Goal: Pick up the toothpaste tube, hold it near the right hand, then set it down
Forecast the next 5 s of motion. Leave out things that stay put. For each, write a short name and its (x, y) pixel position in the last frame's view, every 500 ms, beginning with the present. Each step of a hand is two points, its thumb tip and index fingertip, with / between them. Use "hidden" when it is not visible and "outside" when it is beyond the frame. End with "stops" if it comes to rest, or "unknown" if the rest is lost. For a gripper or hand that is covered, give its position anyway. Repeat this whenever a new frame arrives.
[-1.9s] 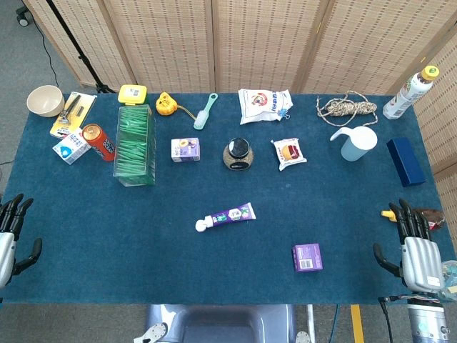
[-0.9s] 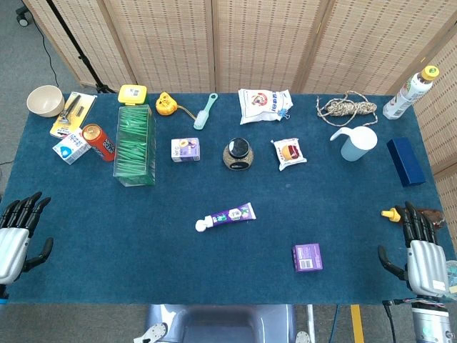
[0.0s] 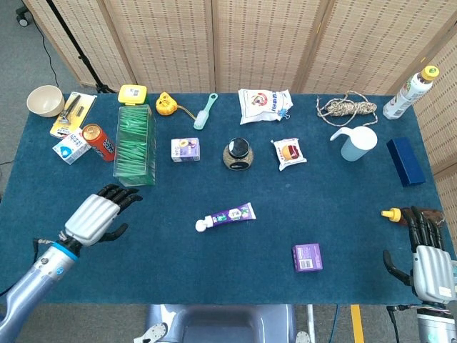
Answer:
purple toothpaste tube: (228, 216) (228, 216) (228, 216) (228, 216) (228, 216) (228, 216) (224, 209) (223, 203) (223, 202) (222, 204) (210, 207)
left robot hand: (126, 224)/(141, 198) (168, 224)/(183, 201) (196, 227)/(211, 199) (216, 230)/(230, 197) (221, 229)/(233, 197) (222, 226)/(233, 194) (217, 216)/(230, 183) (206, 198)/(215, 162) (207, 210)/(220, 178) (211, 211)/(223, 192) (199, 209)/(210, 194)
right robot hand: (386, 251)/(402, 209) (385, 250)/(402, 209) (391, 254)/(410, 213) (396, 256)/(417, 216) (403, 259)/(426, 220) (409, 262)/(433, 223) (412, 262)/(437, 224) (411, 262)/(436, 223) (412, 263)/(437, 224) (415, 265)/(441, 226) (414, 265)/(440, 225)

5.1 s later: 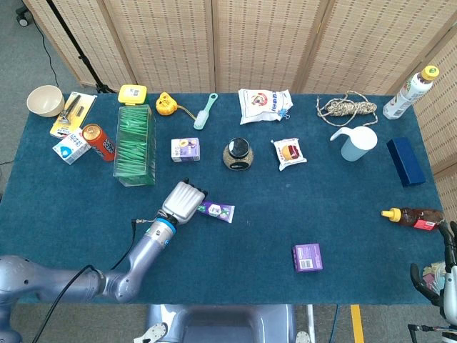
purple toothpaste tube: (207, 208) (182, 199) (168, 189) hidden (210, 217) (213, 219) stops
left robot hand: (196, 208)/(206, 194) (171, 199)/(181, 184) (164, 193)/(174, 177) (191, 199)/(210, 173) (196, 201)/(217, 169) (199, 211)/(214, 191) (212, 224)/(228, 205) (219, 227)/(232, 213) (217, 227)/(226, 214) stops

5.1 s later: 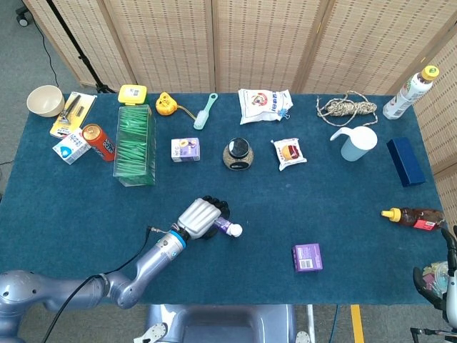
purple toothpaste tube: (215, 220) (214, 220) (212, 223) (206, 220) (199, 214) (184, 206) (180, 198) (195, 199) (212, 201) (221, 199) (226, 202)
left robot hand: (218, 228)/(226, 217) (216, 229)/(225, 217) (214, 231)/(222, 219) (208, 227)/(215, 217) (201, 219)/(206, 210) (185, 212)/(190, 203) (181, 204)/(186, 194) (196, 205)/(202, 195) (212, 207)/(219, 197) (220, 204)/(227, 194) (225, 208)/(233, 198)
right robot hand: (416, 268)/(442, 229) (415, 268)/(441, 229) (415, 269)/(441, 230) (409, 266)/(433, 226) (398, 261)/(421, 220) (371, 243)/(385, 201) (335, 233)/(331, 215) (315, 234)/(309, 209) (297, 236)/(290, 204) (286, 233)/(278, 202) (277, 233)/(269, 207)

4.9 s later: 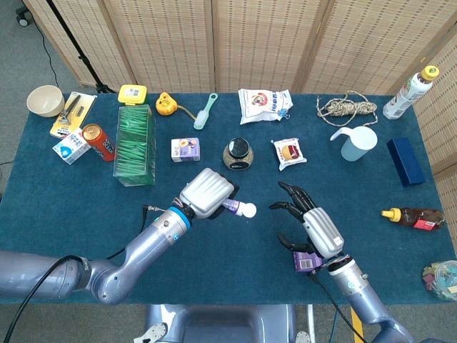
right robot hand: (278, 234)/(270, 207) (272, 233)/(263, 207) (264, 236)/(255, 210) (265, 237)/(255, 210) (260, 237)/(250, 211) (262, 236)/(252, 210) (263, 235)/(254, 208) (273, 230)/(266, 197) (287, 221)/(289, 179) (299, 214)/(305, 173) (318, 207)/(311, 171)

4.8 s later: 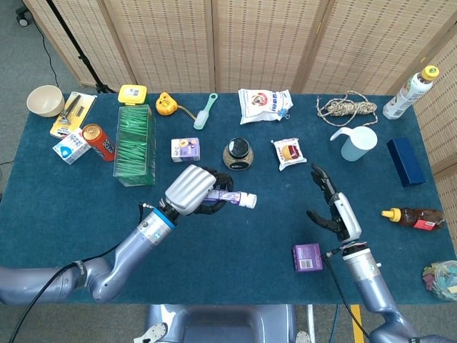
purple toothpaste tube: (226, 196) (233, 198) (243, 199) (255, 202) (265, 205) (269, 205) (271, 206) (270, 206) (269, 205) (265, 205) (261, 205)
left robot hand: (225, 202)/(229, 191) (232, 203)/(236, 193) (241, 204)/(246, 194) (253, 207)/(258, 197) (264, 210)/(269, 200) (269, 211)/(274, 200) (271, 212)/(276, 201) (271, 212)/(276, 201) (271, 211)/(276, 200) (266, 210)/(272, 200) (262, 211)/(268, 201)
right robot hand: (308, 211)/(312, 173) (333, 200)/(310, 168) (344, 190)/(310, 160) (346, 186)/(316, 156) (343, 185)/(315, 155) (334, 185)/(308, 154) (320, 186)/(298, 153) (314, 185)/(294, 151) (316, 183)/(294, 149) (316, 183)/(294, 150) (311, 185)/(290, 152)

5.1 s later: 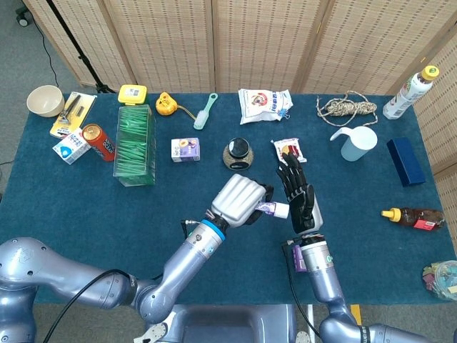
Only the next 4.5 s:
purple toothpaste tube: (260, 205) (263, 207) (261, 208) (228, 204) (204, 209) (202, 224) stops
left robot hand: (261, 211)/(268, 201) (264, 213)/(271, 203) (264, 214)/(270, 204) (231, 210)/(237, 200) (206, 214)/(214, 204) (187, 199)/(205, 169) (143, 194)/(154, 160) (82, 197)/(89, 174) (42, 218)/(44, 189) (34, 230)/(31, 192)
right robot hand: (310, 186)/(289, 152) (307, 186)/(287, 153) (304, 186)/(285, 154) (321, 186)/(303, 154) (331, 188)/(316, 155) (338, 189)/(324, 156) (324, 204)/(341, 160) (333, 216)/(358, 169) (360, 229)/(381, 182) (378, 240)/(401, 192)

